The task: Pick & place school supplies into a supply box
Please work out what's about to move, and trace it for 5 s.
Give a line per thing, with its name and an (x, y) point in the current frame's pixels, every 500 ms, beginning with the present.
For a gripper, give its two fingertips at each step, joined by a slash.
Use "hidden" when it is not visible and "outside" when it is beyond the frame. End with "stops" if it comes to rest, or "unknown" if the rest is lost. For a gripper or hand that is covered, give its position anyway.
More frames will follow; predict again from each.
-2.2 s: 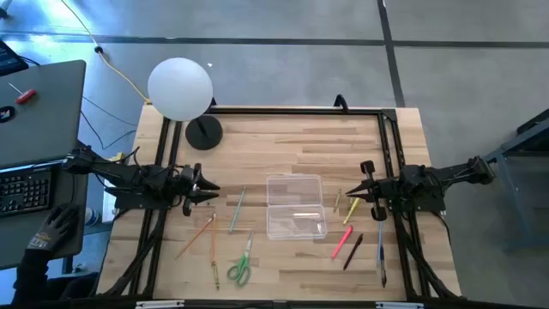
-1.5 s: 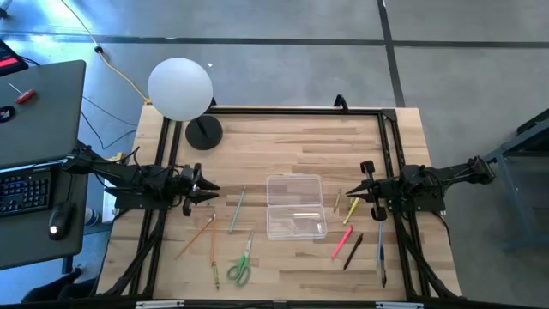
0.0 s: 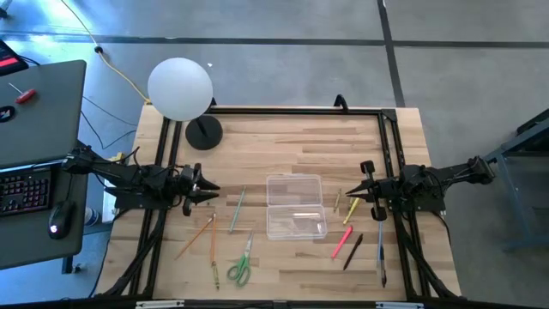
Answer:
robot's left gripper: (220, 189)/(218, 197) (220, 189)/(218, 197) (220, 189)/(218, 197) (220, 188)/(219, 195) (220, 180)/(220, 187) (220, 184)/(219, 191) (220, 178)/(219, 185) (220, 179)/(219, 185) (220, 180)/(219, 186) (223, 183)/(222, 190) (236, 218)/(236, 225)

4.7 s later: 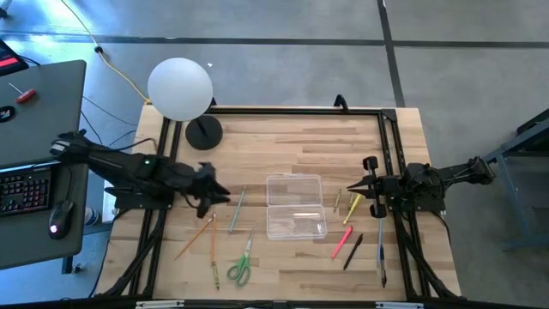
green scissors: (242, 263) (242, 263) (242, 263) (242, 263) (242, 263) (243, 263) (244, 261) (245, 259) (245, 259) (245, 254) (244, 250)
robot's left gripper: (231, 195)/(231, 202) (232, 230)/(233, 237) (223, 254)/(224, 262) (230, 267)/(230, 275) (232, 259)/(232, 268) (232, 262)/(233, 270) (230, 253)/(231, 261) (231, 251)/(230, 260) (231, 250)/(231, 258) (233, 250)/(233, 251) (232, 252)/(232, 252)

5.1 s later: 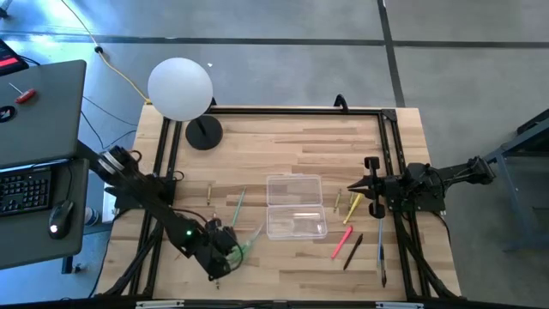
green scissors: (244, 249) (246, 233) (280, 204) (288, 208) (290, 218) (287, 227) (284, 231) stops
clear plastic supply box: (295, 207) (295, 207) (295, 207) (295, 207) (294, 208) (292, 210) (289, 212) stops
robot's left gripper: (232, 251)/(232, 251) (235, 235)/(236, 235) (267, 205)/(267, 205) (275, 207)/(275, 208) (280, 213)/(280, 213) (273, 226)/(273, 227) (273, 223)/(271, 230) (275, 225)/(273, 230) (290, 225)/(289, 230) stops

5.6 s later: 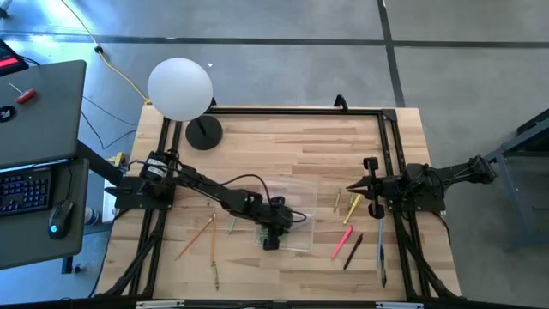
robot's left gripper: (289, 229)/(289, 234) (287, 214)/(286, 215) (239, 167)/(239, 169) (209, 173)/(211, 176) (210, 178)/(215, 181) (205, 183)/(209, 185) (208, 191)/(211, 192) (208, 191)/(211, 191) (209, 188)/(210, 188) (241, 210)/(242, 210) (275, 229)/(275, 230)
robot's right gripper: (347, 190)/(347, 190) (347, 192)/(347, 192) (352, 198)/(352, 197) (346, 187)/(346, 187) (339, 174)/(339, 170) (331, 175)/(332, 168) stops

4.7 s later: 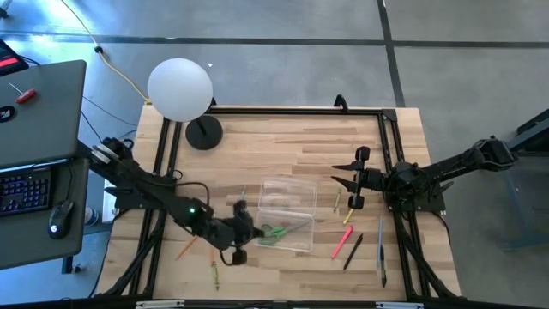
yellow pen: (353, 209) (353, 209) (353, 209) (353, 209) (353, 209) (353, 209) (352, 211) (349, 213) (330, 216) hidden hidden
robot's left gripper: (264, 235)/(264, 236) (281, 229)/(281, 231) (279, 225)/(278, 232) (278, 206)/(278, 214) (272, 201)/(273, 208) (273, 199)/(274, 207) (273, 199)/(274, 207) (273, 199)/(274, 207) (272, 198)/(273, 205) (259, 170)/(262, 177) (258, 174)/(260, 181)
robot's right gripper: (330, 176)/(331, 169) (330, 177)/(331, 169) (328, 178)/(329, 171) (330, 178)/(332, 171) (347, 211)/(345, 204) (355, 218)/(354, 211) (350, 220)/(348, 213) (346, 216)/(345, 214) (320, 218)/(320, 218) (284, 230)/(283, 230) (282, 231)/(282, 229)

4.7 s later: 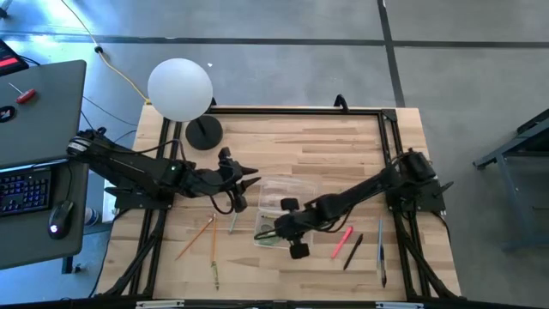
green scissors: (280, 232) (280, 232) (283, 225) (285, 225) (285, 225) (280, 215) (279, 207) (278, 198) stops
clear plastic supply box: (287, 215) (286, 214) (285, 208) (286, 208) (287, 208) (280, 198) (279, 190) (278, 182) stops
small tan crayon: (274, 216) (273, 216) (273, 213) (274, 213) (274, 213) (269, 203) (268, 197) (267, 190) stops
yellow pen: hidden hidden hidden hidden (291, 215) (287, 205) (287, 198) (286, 190) stops
robot's right gripper: (281, 234)/(281, 233) (283, 226)/(283, 222) (284, 216)/(284, 212) (285, 231)/(285, 226) (287, 229)/(287, 228) (284, 212)/(284, 212) (280, 196)/(280, 196) (291, 210)/(291, 210) (330, 237)/(329, 229) (347, 246)/(343, 238) (345, 244)/(341, 237)

